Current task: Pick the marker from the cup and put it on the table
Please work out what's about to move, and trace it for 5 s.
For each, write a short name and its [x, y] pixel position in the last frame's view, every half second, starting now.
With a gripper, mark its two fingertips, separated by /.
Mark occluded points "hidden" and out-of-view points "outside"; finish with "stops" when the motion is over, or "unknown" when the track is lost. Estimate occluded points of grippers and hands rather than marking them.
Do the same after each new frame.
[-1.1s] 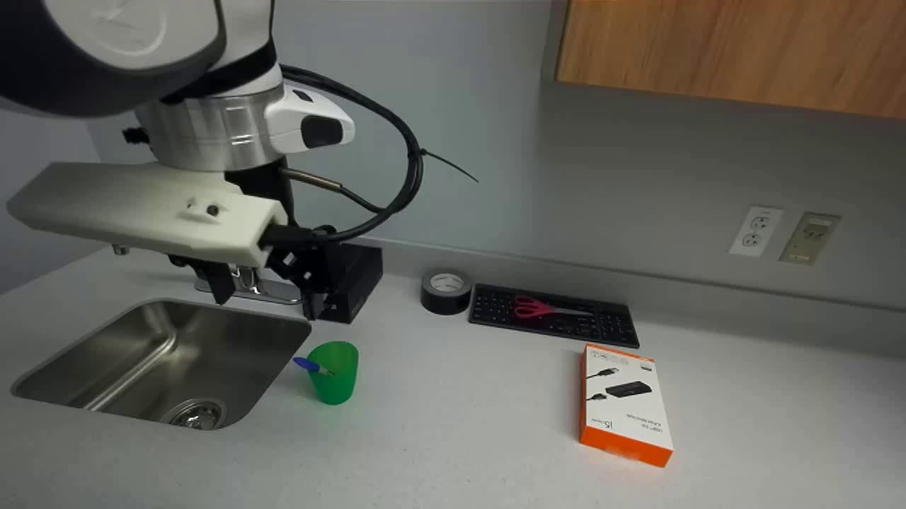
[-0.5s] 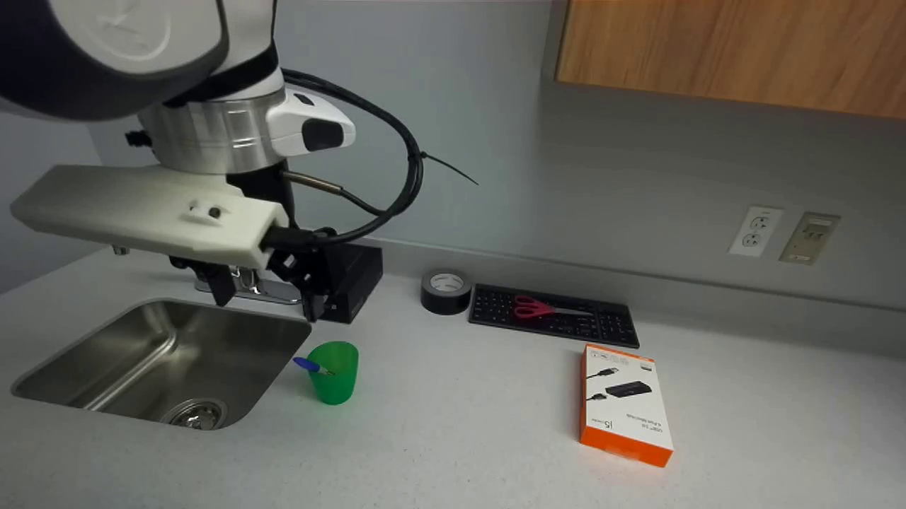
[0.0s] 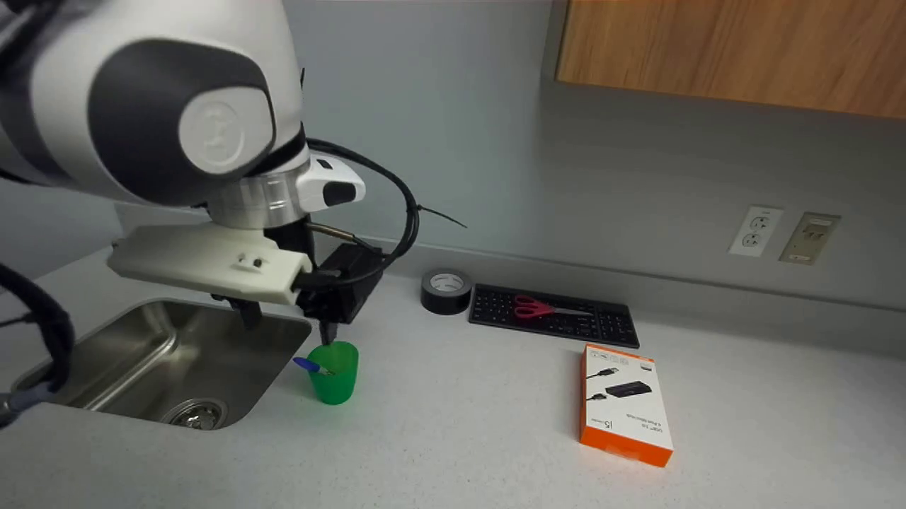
marker with blue cap: [320, 370] [320, 370] [320, 370] [320, 370] [317, 367] [308, 347] [327, 320] [355, 290] hidden hidden [400, 385]
green plastic cup: [333, 372] [333, 372] [333, 372] [333, 372] [330, 370] [314, 359] [327, 353] [328, 352] [328, 352] hidden [328, 352]
gripper: [328, 339]/[259, 326] [336, 367]/[275, 356] [336, 368]/[276, 358] [335, 370]/[278, 358] [314, 367]/[283, 361] [311, 352]/[301, 350] [332, 319]/[322, 317] [369, 301]/[359, 297] [403, 378]/[395, 374] [391, 405]/[375, 396] [397, 397]/[357, 374]

